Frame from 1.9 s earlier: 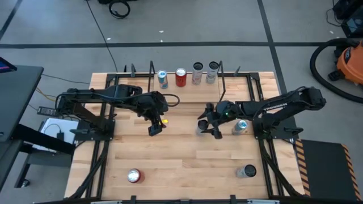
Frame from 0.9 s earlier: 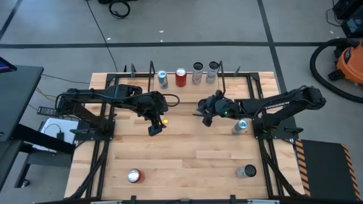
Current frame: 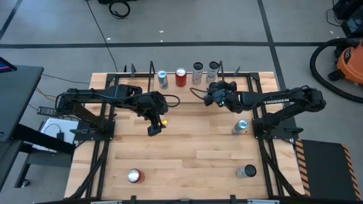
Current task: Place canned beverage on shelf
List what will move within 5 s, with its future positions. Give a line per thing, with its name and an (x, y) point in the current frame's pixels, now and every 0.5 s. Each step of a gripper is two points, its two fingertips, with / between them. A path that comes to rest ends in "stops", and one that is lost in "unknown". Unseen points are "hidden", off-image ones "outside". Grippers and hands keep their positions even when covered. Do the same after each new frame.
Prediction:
robot's left gripper: (164, 114)/(166, 127) (164, 114)/(166, 127) (164, 114)/(166, 127) (164, 114)/(166, 127) (165, 114)/(166, 127) (165, 114)/(166, 127) (165, 114)/(166, 127) (165, 114)/(166, 127) (164, 114)/(167, 127) (165, 114)/(168, 126) (172, 113)/(174, 125)
robot's right gripper: (208, 88)/(216, 84) (209, 83)/(217, 80) (208, 84)/(216, 80) (208, 83)/(218, 79) (207, 81)/(218, 77) (208, 80)/(219, 74) (214, 95)/(219, 87) (220, 116)/(222, 106) (233, 144)/(228, 131) (234, 161)/(227, 148) (246, 176)/(237, 164)

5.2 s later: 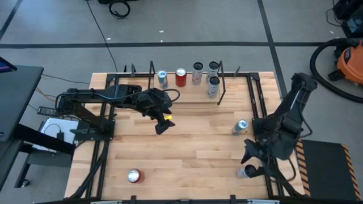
silver can with black lid: (246, 172) (247, 172) (248, 172) (249, 172) (250, 173) (249, 173) (248, 173) (240, 168) (223, 150) (213, 137) (205, 125)
robot's right gripper: (250, 177)/(242, 164) (256, 177)/(250, 162) (253, 178)/(248, 164) (255, 178)/(250, 163) (256, 181)/(251, 166) (254, 180)/(250, 166) (251, 178)/(248, 166) (240, 174)/(239, 163) (222, 156)/(223, 145) (205, 133)/(207, 123) (199, 118)/(203, 110)

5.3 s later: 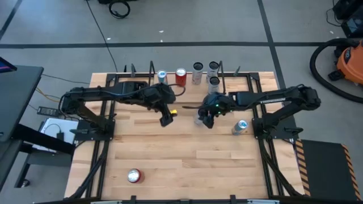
robot's right gripper: (199, 118)/(203, 111) (199, 122)/(202, 114) (197, 124)/(201, 113) (198, 123)/(198, 110) (204, 124)/(201, 111) (204, 126)/(199, 113) (203, 126)/(198, 114) (200, 122)/(200, 113) (198, 112)/(202, 105) (200, 107)/(208, 103) (208, 104)/(216, 99)

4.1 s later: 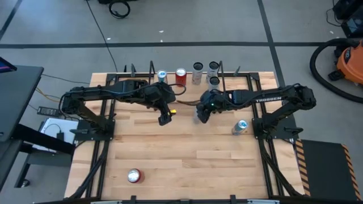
robot's right gripper: (198, 111)/(203, 105) (201, 108)/(208, 104) (208, 104)/(217, 100) (203, 111)/(211, 106) (202, 112)/(210, 107) (200, 114)/(208, 108) (199, 114)/(207, 106) (203, 118)/(205, 107) (205, 118)/(203, 107) stops

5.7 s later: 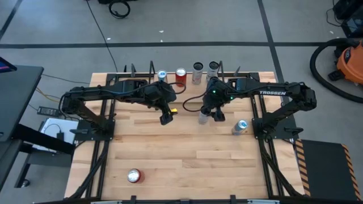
robot's right gripper: (207, 116)/(204, 104) (208, 117)/(204, 103) (207, 119)/(204, 106) (207, 119)/(206, 109) (203, 113)/(207, 105) (205, 107)/(212, 103) (202, 109)/(210, 105) (197, 108)/(205, 102) (192, 113)/(196, 105) (201, 116)/(200, 105) (200, 115)/(198, 104)

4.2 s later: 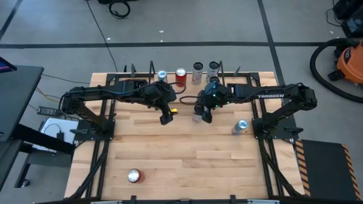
silver can with black lid: (198, 114) (198, 114) (198, 114) (198, 114) (198, 114) (198, 114) (200, 109) (197, 93) (200, 90) stops
robot's right gripper: (194, 114)/(196, 103) (202, 114)/(200, 103) (199, 114)/(196, 102) (201, 118)/(197, 104) (200, 116)/(196, 102) (199, 116)/(196, 104) (198, 110)/(198, 100) (196, 91)/(200, 82) (198, 86)/(203, 79) (196, 87)/(201, 80) (196, 88)/(201, 79)

